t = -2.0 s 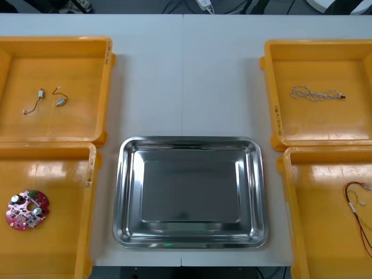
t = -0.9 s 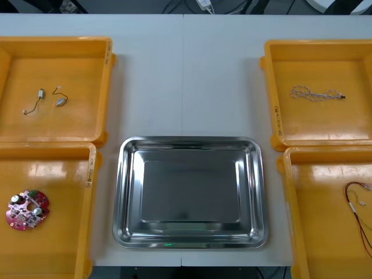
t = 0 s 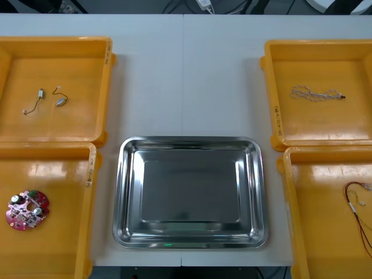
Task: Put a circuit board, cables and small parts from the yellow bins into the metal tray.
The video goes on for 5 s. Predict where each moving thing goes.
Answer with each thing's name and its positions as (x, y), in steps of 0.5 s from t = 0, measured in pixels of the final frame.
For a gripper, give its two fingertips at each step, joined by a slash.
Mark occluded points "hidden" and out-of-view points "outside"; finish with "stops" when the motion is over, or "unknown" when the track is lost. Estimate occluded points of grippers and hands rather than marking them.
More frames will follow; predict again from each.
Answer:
left gripper: outside outside outside outside outside outside (19, 180)/(0, 182) (29, 182)/(8, 188) (31, 188)/(10, 196) (34, 192)/(17, 201) (35, 195)/(17, 207)
right gripper: outside outside outside outside outside outside (355, 189)/(371, 197) (346, 200)/(361, 212) (342, 204)/(357, 216) (341, 206)/(355, 219) (345, 206)/(354, 215)

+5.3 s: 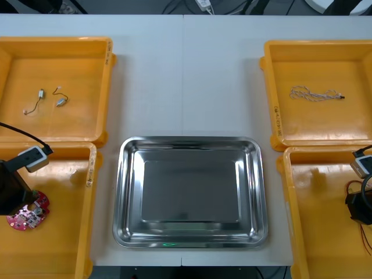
red circuit board: (27, 210) (27, 210) (27, 210) (28, 210) (25, 211) (25, 209) (31, 201) (43, 194) (63, 190) (83, 187) (104, 187)
red, black and yellow wire harness: (360, 215) (360, 215) (369, 209) (368, 169) (368, 151) (368, 135) (368, 125) (368, 123) (367, 125) stops
left gripper: (35, 197)/(15, 211) (38, 199)/(19, 213) (39, 201)/(20, 213) (34, 203)/(27, 209) (32, 202)/(25, 208) (32, 197)/(25, 202) (37, 185)/(30, 191) (48, 178)/(42, 183) (68, 176)/(61, 181) (87, 173)/(81, 179) (108, 174)/(102, 180)
right gripper: (348, 205)/(353, 212) (349, 205)/(353, 211) (362, 201)/(367, 209) (371, 175)/(371, 180) (370, 158)/(371, 162) (370, 148)/(371, 152) outside outside outside outside (369, 133)/(371, 139)

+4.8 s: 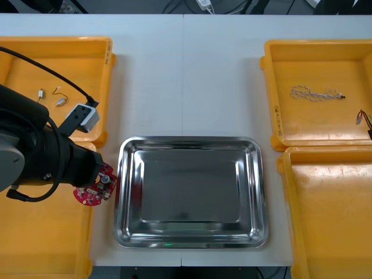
red circuit board: (95, 184) (119, 190) (138, 202) (147, 212) (151, 213) (155, 214) stops
red, black and yellow wire harness: (367, 128) (366, 128) (366, 131) (366, 131) (366, 134) (366, 136) (366, 136) (365, 137) (364, 141) (336, 160) (290, 178)
left gripper: (98, 171)/(92, 178) (123, 177)/(117, 184) (142, 189)/(137, 196) (152, 198)/(146, 205) (157, 200)/(151, 207) (162, 202)/(155, 209) (163, 201)/(154, 209) (169, 197)/(150, 210) (173, 194)/(153, 207) (163, 179)/(150, 195) (138, 158)/(127, 175)
right gripper: (369, 133)/(371, 138) (368, 133)/(371, 139) (367, 133)/(370, 139) (367, 133)/(370, 139) (366, 133)/(369, 140) (366, 133)/(369, 140) (366, 133)/(369, 140) (365, 133)/(368, 140) (362, 135)/(365, 142) (327, 147)/(331, 153) (279, 168)/(283, 174)

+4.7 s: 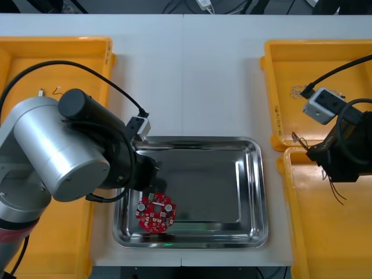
red, black and yellow wire harness: (319, 167) (271, 184) (242, 195) hidden hidden hidden hidden (231, 213) stops
left gripper: (156, 170)/(146, 189) (126, 150)/(114, 166) (99, 134)/(86, 145) (77, 125)/(62, 130) (58, 116)/(41, 119) (43, 107)/(25, 108) (36, 99)/(20, 101) (37, 93)/(23, 97) (43, 92)/(31, 97) (51, 94)/(40, 99) (54, 96)/(44, 102)
right gripper: (308, 153)/(313, 160) (260, 177)/(264, 184) (227, 200)/(230, 207) (223, 214)/(225, 221) (223, 216)/(224, 223) (222, 217)/(222, 223) (221, 215)/(221, 225) (221, 211)/(221, 227) (223, 202)/(223, 224) (233, 176)/(231, 197) (264, 149)/(287, 166)

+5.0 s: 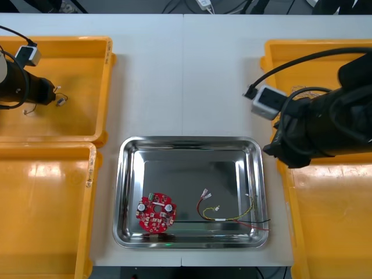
small silver part with short wire: (35, 102) (35, 101) (39, 100) (44, 98) (48, 96) (82, 114) (115, 132) hidden hidden hidden hidden
left gripper: (54, 96)/(44, 102) (50, 96)/(46, 101) (55, 96)/(51, 101) (60, 96)/(56, 101) (65, 96)/(60, 101) (100, 113)/(95, 118) (135, 129)/(130, 134) (154, 145)/(149, 150) (162, 157)/(156, 163) (165, 164)/(159, 170) (166, 166)/(161, 171)
right gripper: (264, 149)/(287, 166) (307, 117)/(334, 128) (320, 108)/(345, 116) (332, 98)/(357, 103) (344, 88)/(369, 91) (337, 90)/(361, 94) (330, 92)/(353, 96) (322, 98)/(343, 103) (317, 100)/(336, 105) (316, 104)/(335, 109) (314, 106)/(333, 110)

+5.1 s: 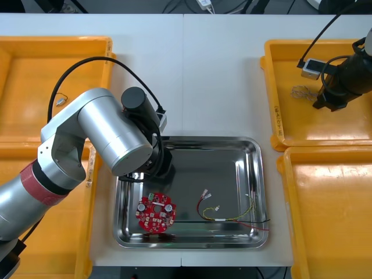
white twisted cable: (317, 94) (316, 94) (316, 94) (323, 86) (329, 82) (320, 87) (289, 101) (258, 116) (238, 133) (226, 150) (217, 164)
left gripper: (167, 166)/(162, 171) (171, 162)/(159, 176) (173, 160)/(160, 177) (170, 157)/(158, 174) (155, 145)/(146, 163) (126, 128)/(117, 144) (99, 122)/(87, 135) (73, 117)/(58, 125) (62, 113)/(45, 119) (62, 108)/(45, 115) (62, 105)/(46, 113)
right gripper: (314, 106)/(332, 110) (317, 99)/(322, 104) (319, 97)/(324, 101) (328, 89)/(333, 93) (334, 84)/(340, 88) (325, 89)/(330, 93) (295, 101)/(299, 106) (265, 114)/(268, 120) (245, 131)/(248, 137) (233, 151)/(235, 157) (224, 165)/(227, 171)

